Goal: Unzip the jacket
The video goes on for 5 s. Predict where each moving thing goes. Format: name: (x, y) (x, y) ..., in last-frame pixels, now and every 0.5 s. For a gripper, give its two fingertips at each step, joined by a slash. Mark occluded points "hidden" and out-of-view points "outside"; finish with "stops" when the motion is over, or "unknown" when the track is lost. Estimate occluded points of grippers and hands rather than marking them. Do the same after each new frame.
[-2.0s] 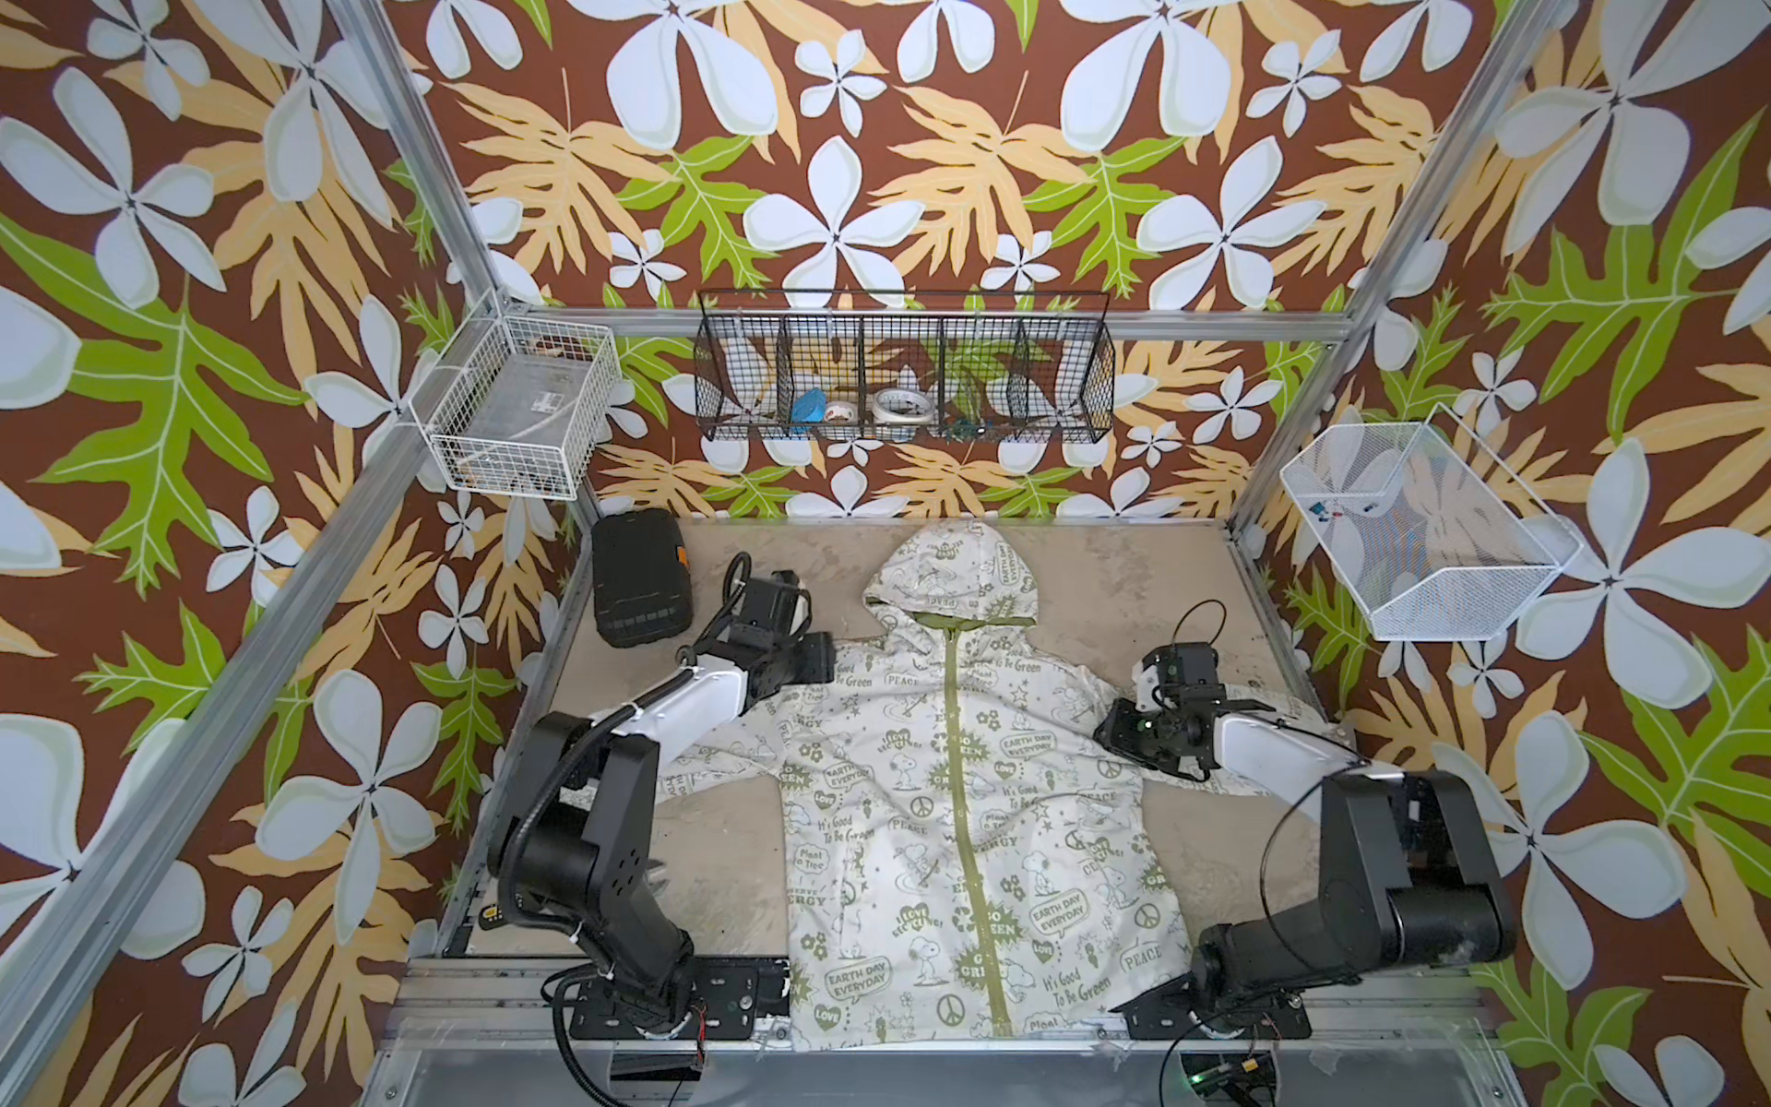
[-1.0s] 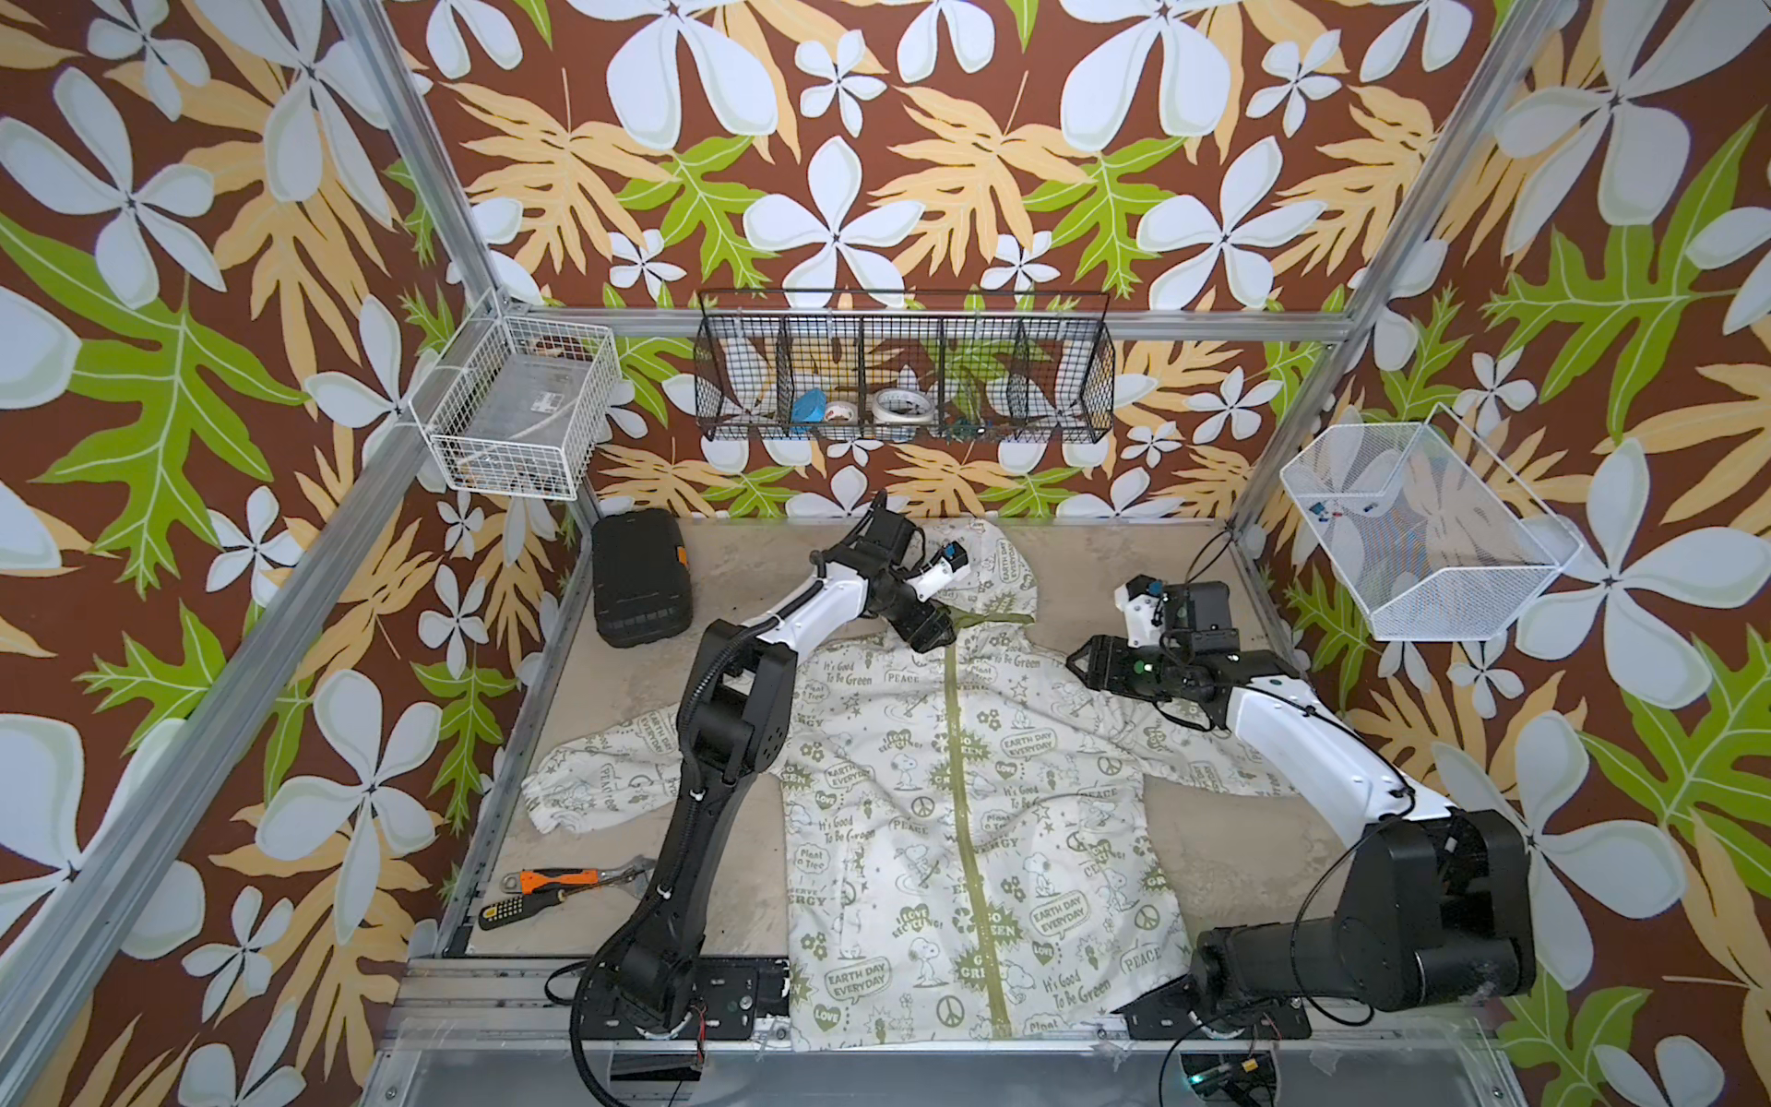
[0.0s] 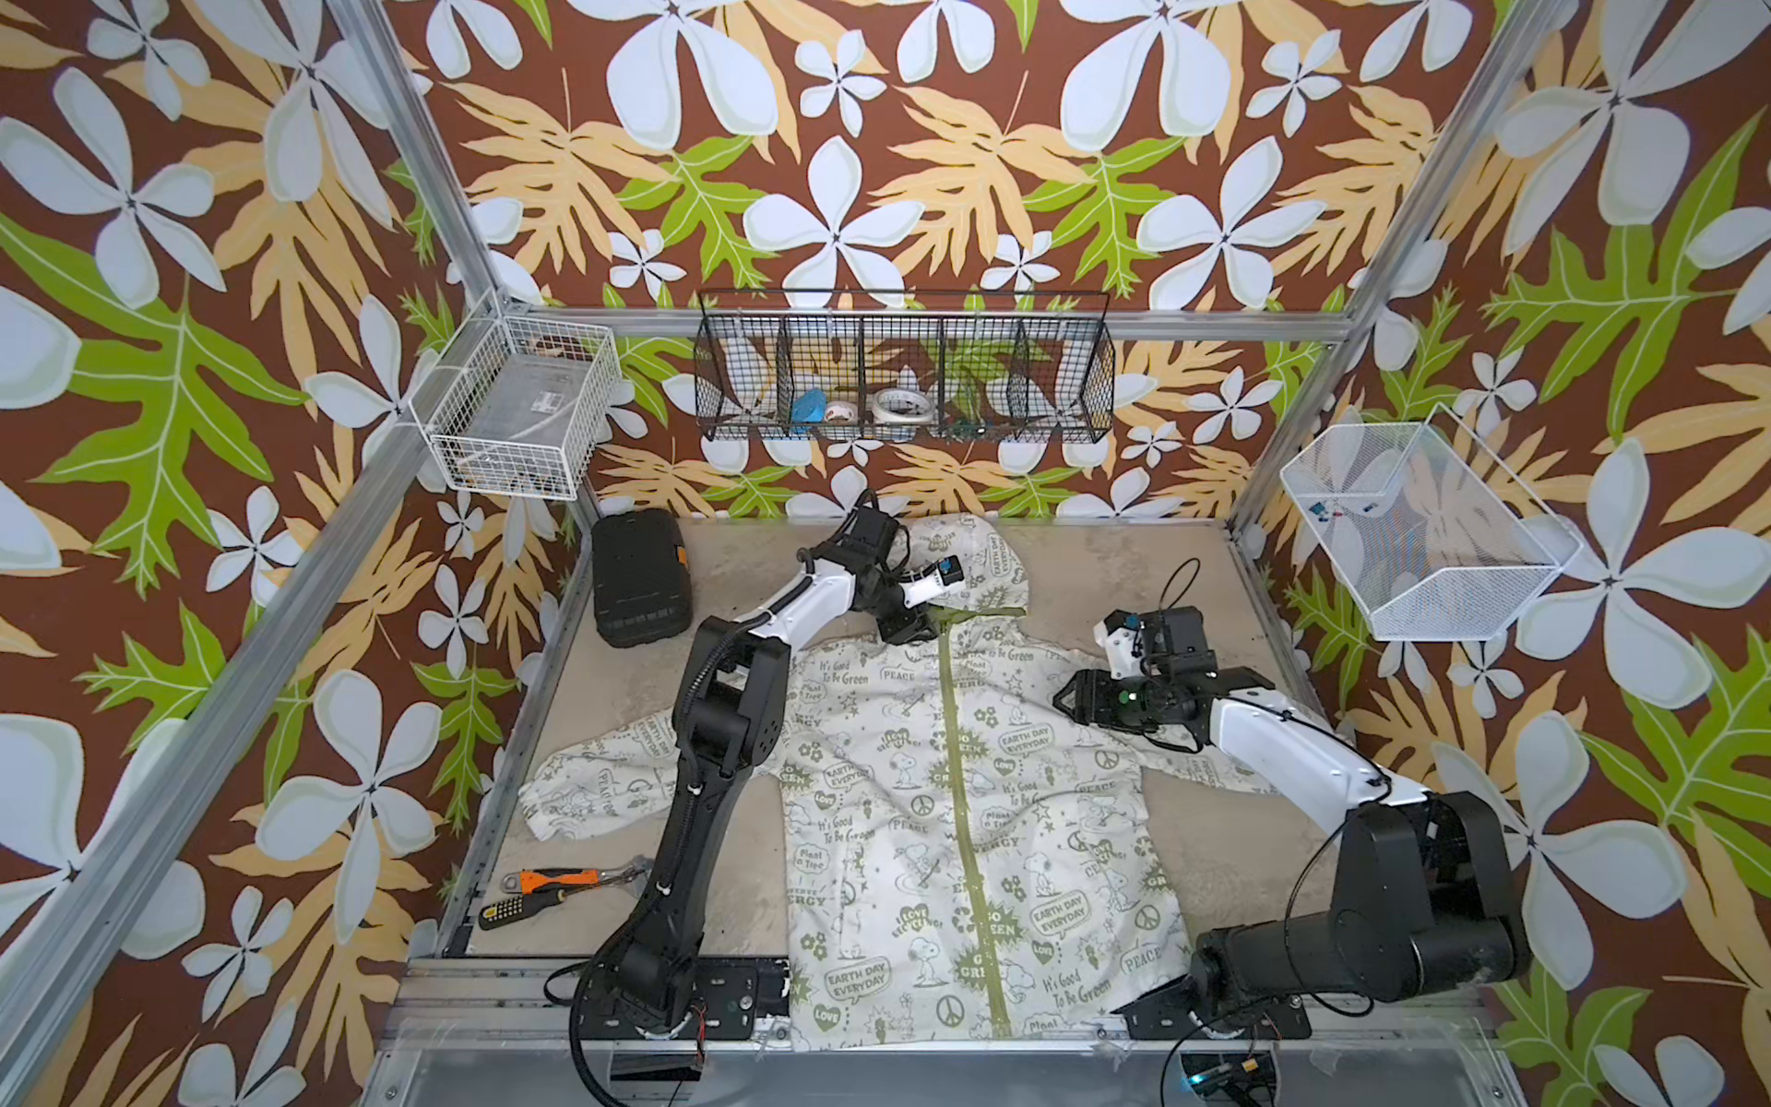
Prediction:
robot's left gripper: (929, 611)/(937, 636) (927, 628)/(930, 637) (927, 621)/(927, 622) (927, 610)/(935, 633) (926, 639)/(927, 644) (918, 634)/(919, 636) (919, 627)/(920, 629) (923, 625)/(924, 627) (921, 627)/(922, 628) (921, 627)/(922, 629) (859, 555)/(908, 594)
robot's right gripper: (1055, 702)/(1087, 708) (1052, 704)/(1083, 711) (1025, 655)/(1061, 665) (1002, 626)/(1036, 637) (1005, 638)/(1040, 648) (995, 616)/(1029, 631) (949, 596)/(982, 616) (941, 602)/(974, 620) (929, 603)/(961, 617) (936, 623)/(946, 627) (949, 627)/(951, 628)

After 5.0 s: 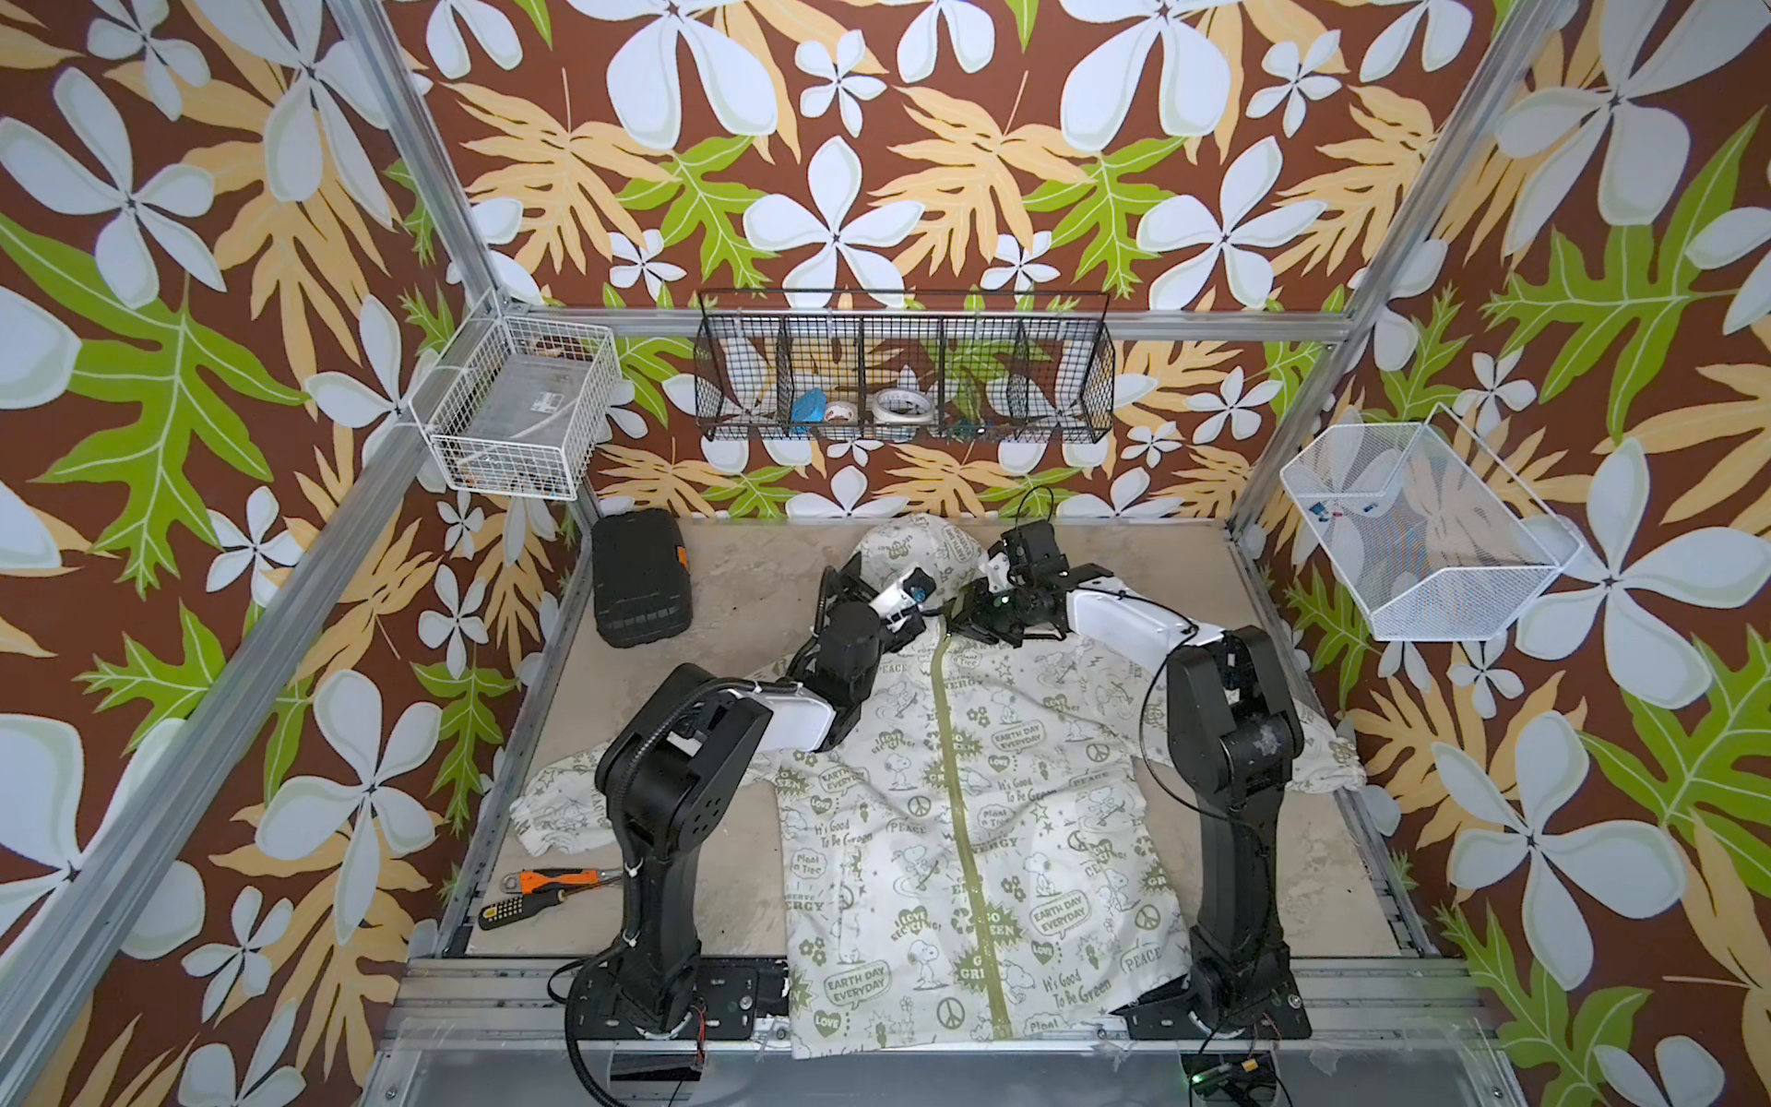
robot's left gripper: (859, 555)/(908, 594) (863, 560)/(915, 550) (916, 636)/(957, 607) (926, 649)/(954, 629) (912, 650)/(949, 620) (909, 652)/(941, 626) (900, 649)/(934, 620) (895, 648)/(935, 612) (900, 643)/(930, 616) (918, 607)/(919, 606) (904, 719)/(905, 718)
robot's right gripper: (949, 627)/(951, 628) (955, 622)/(956, 623) (954, 622)/(955, 623) (951, 620)/(953, 621) (952, 620)/(953, 621) (951, 617)/(952, 617) (951, 617)/(952, 618) (951, 616)/(952, 617) (951, 616)/(952, 616) (955, 611)/(956, 612) (965, 697)/(967, 698)

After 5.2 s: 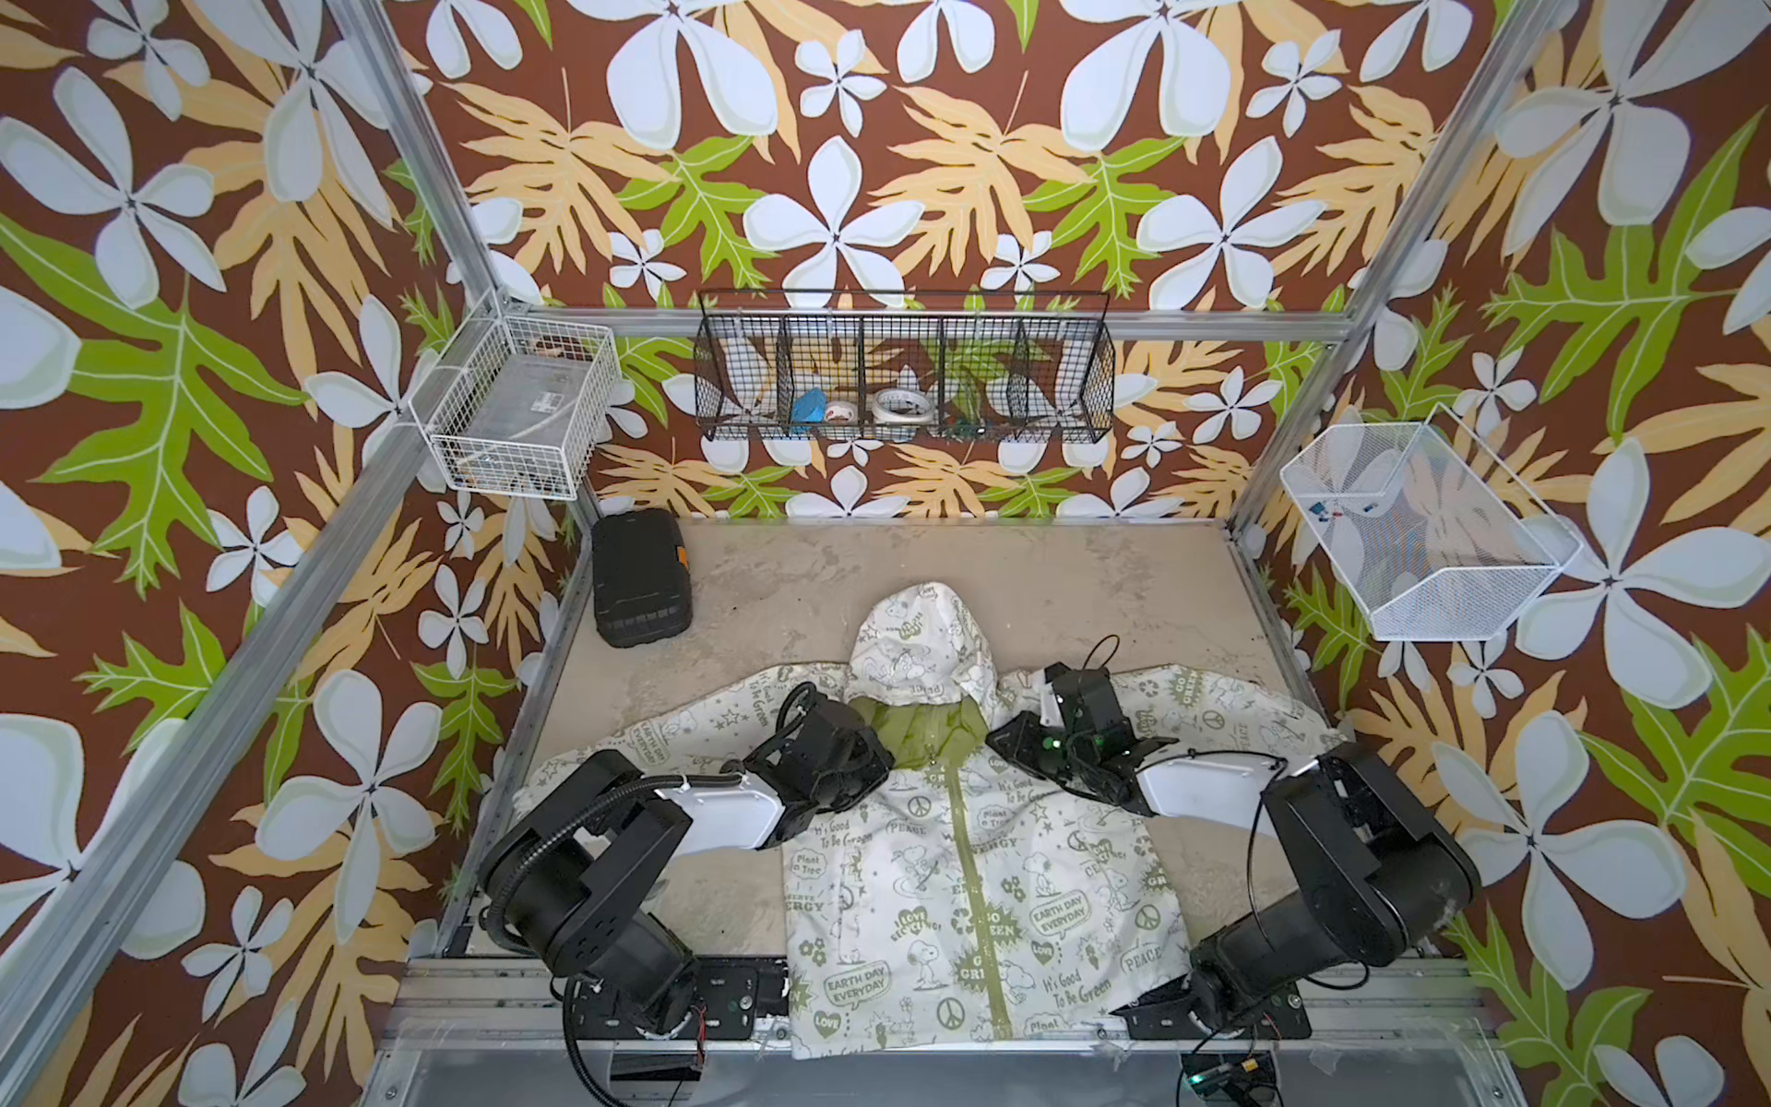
robot's right gripper: (988, 738)/(997, 743) (987, 707)/(1007, 710) (925, 743)/(950, 738) (929, 752)/(943, 748) (918, 756)/(934, 750) (916, 754)/(934, 746) (919, 767)/(935, 759) (924, 761)/(934, 757) (933, 743)/(935, 742) (940, 730)/(942, 729) (925, 749)/(940, 743)

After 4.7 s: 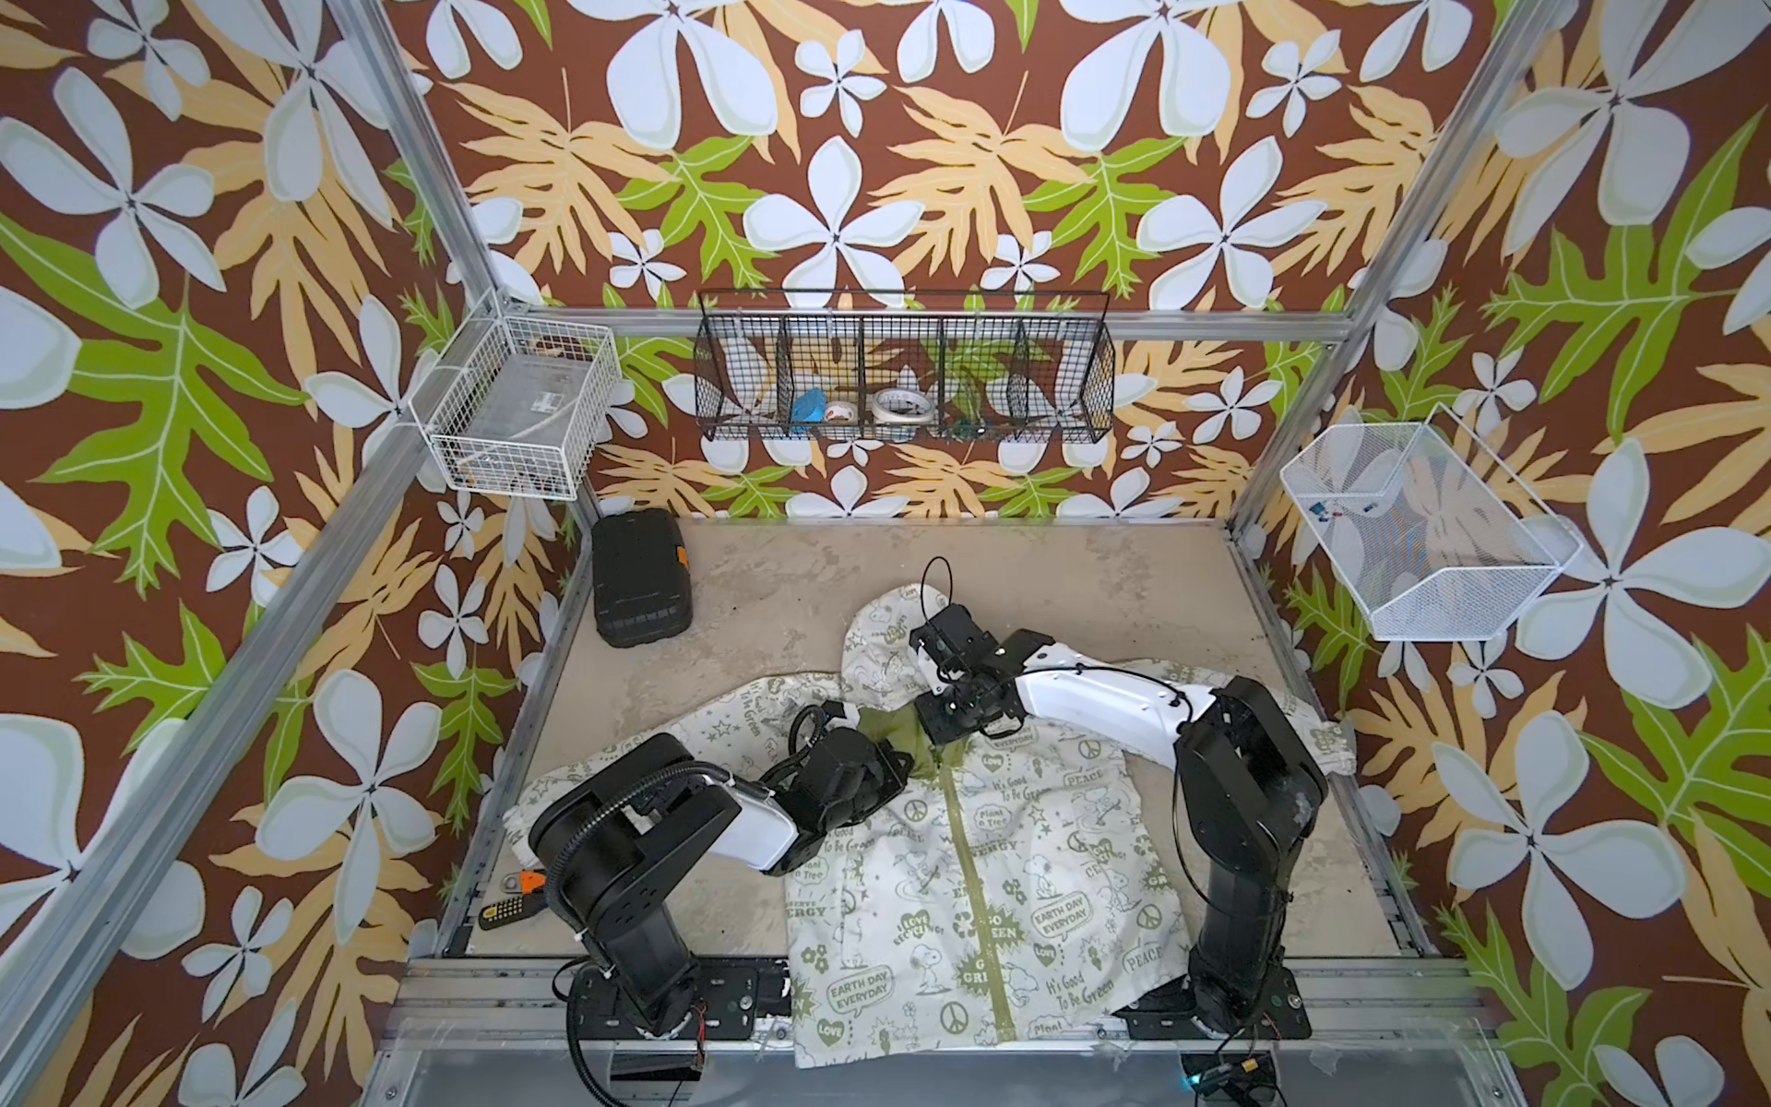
robot's left gripper: (909, 760)/(910, 760) (905, 769)/(906, 768) (907, 768)/(908, 767) (906, 769)/(907, 768) (886, 742)/(919, 732) (880, 647)/(939, 696) (918, 658)/(948, 720) (944, 653)/(970, 704) (934, 648)/(960, 695) (938, 651)/(956, 681) (950, 654)/(951, 656)
robot's right gripper: (926, 730)/(941, 724) (924, 754)/(937, 748) (928, 753)/(936, 750) (933, 747)/(936, 746) (959, 705)/(960, 704) (968, 657)/(970, 657) (962, 657)/(963, 657) stops

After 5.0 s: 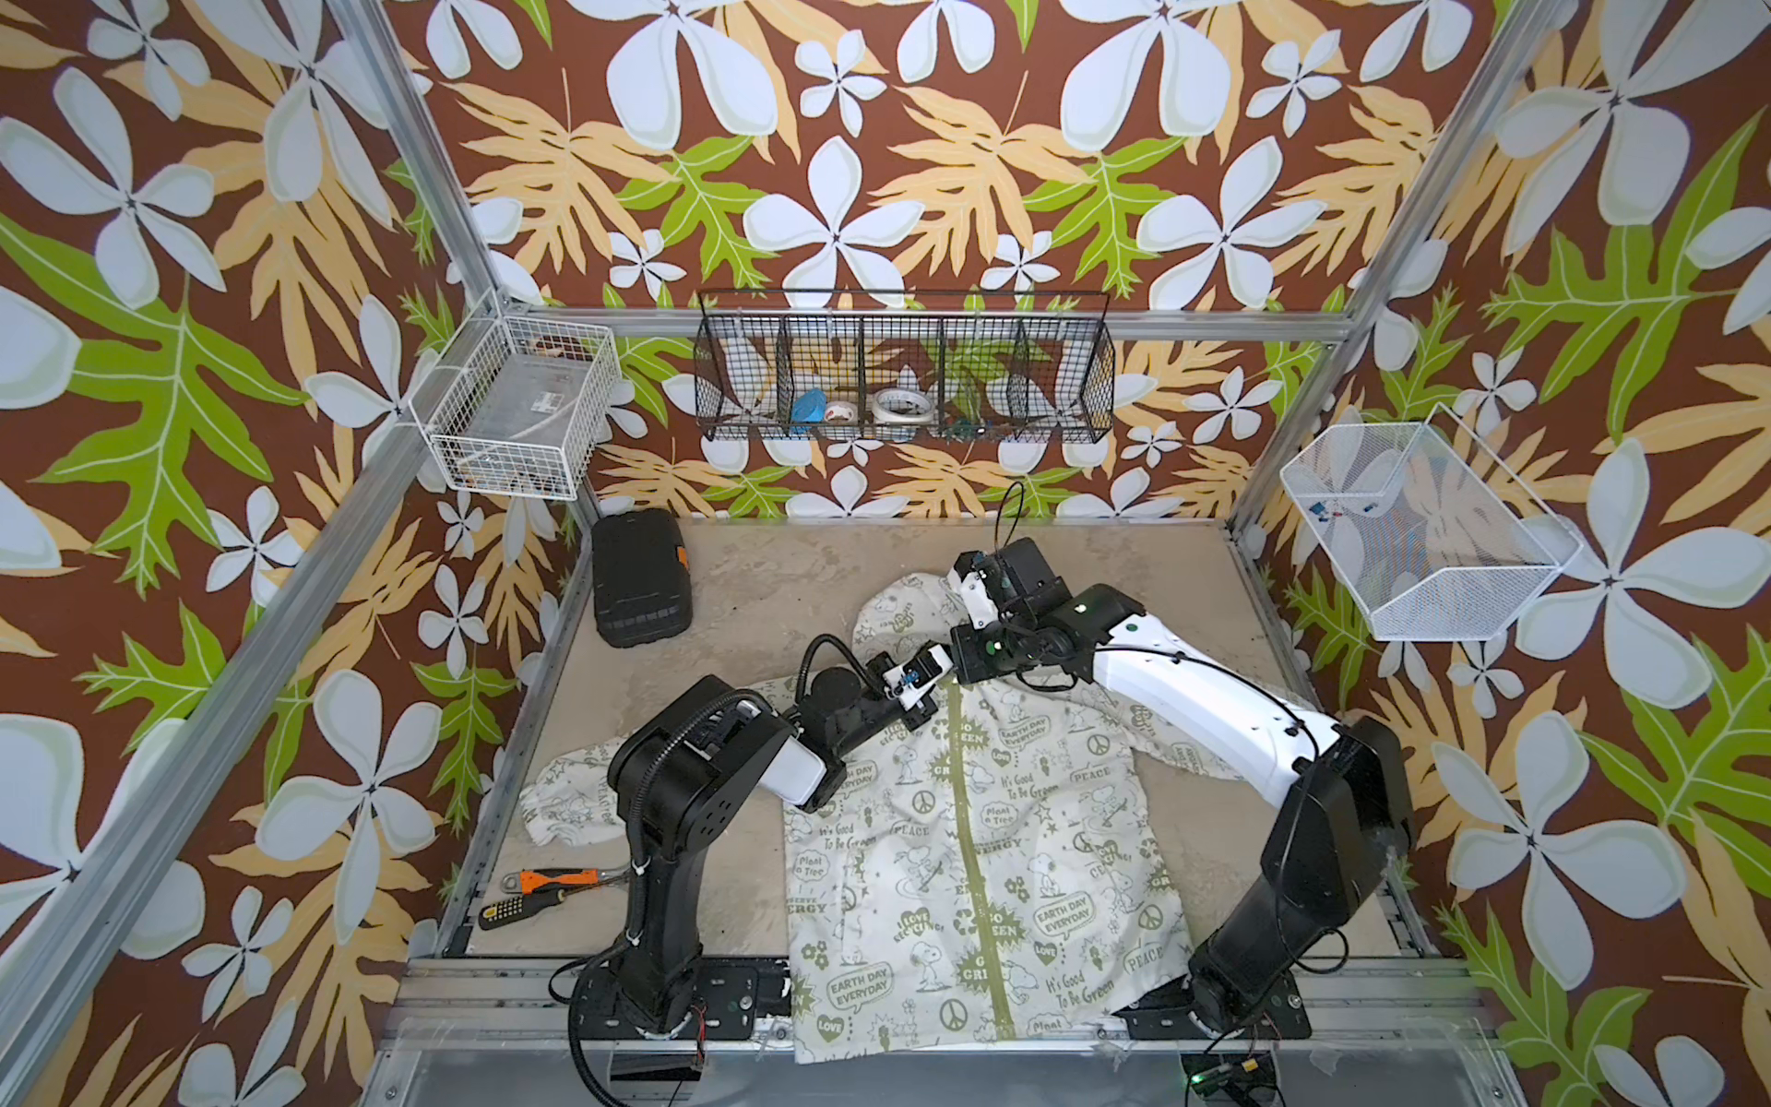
robot's right gripper: (950, 660)/(953, 659) (977, 673)/(996, 670) (954, 641)/(975, 635) (941, 647)/(943, 635) (939, 664)/(940, 654) (944, 678)/(943, 670) (949, 682)/(948, 675) (952, 701)/(960, 695) (975, 714)/(988, 701) (958, 700)/(966, 689) (946, 710)/(952, 700)

